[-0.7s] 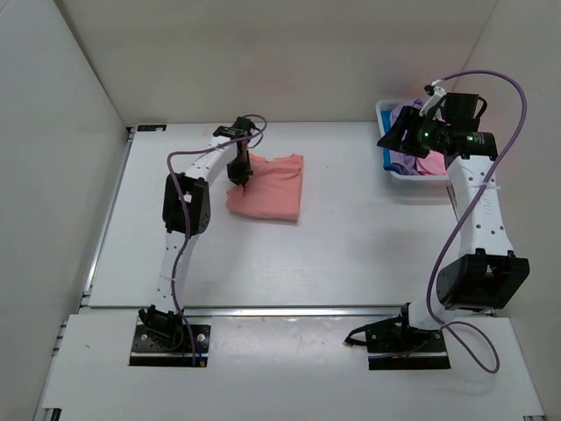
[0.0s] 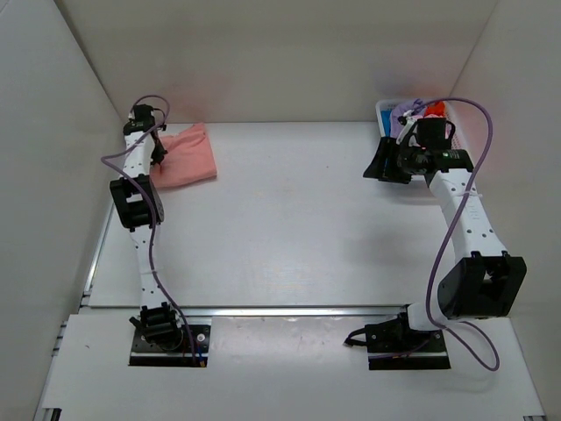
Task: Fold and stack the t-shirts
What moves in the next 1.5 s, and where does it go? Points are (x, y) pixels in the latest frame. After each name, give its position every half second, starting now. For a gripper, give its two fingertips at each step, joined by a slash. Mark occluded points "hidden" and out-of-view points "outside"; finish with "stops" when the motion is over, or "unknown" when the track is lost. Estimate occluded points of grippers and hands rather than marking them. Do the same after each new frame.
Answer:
folded salmon t-shirt: (181, 158) (171, 151) stops
robot's left gripper: (156, 164)/(157, 164) (143, 147)/(144, 147) (123, 155)/(145, 146) (157, 160)/(183, 153)
robot's right gripper: (366, 174)/(379, 177) (357, 181)/(370, 185) (336, 186)/(361, 191) (340, 208)/(368, 214)

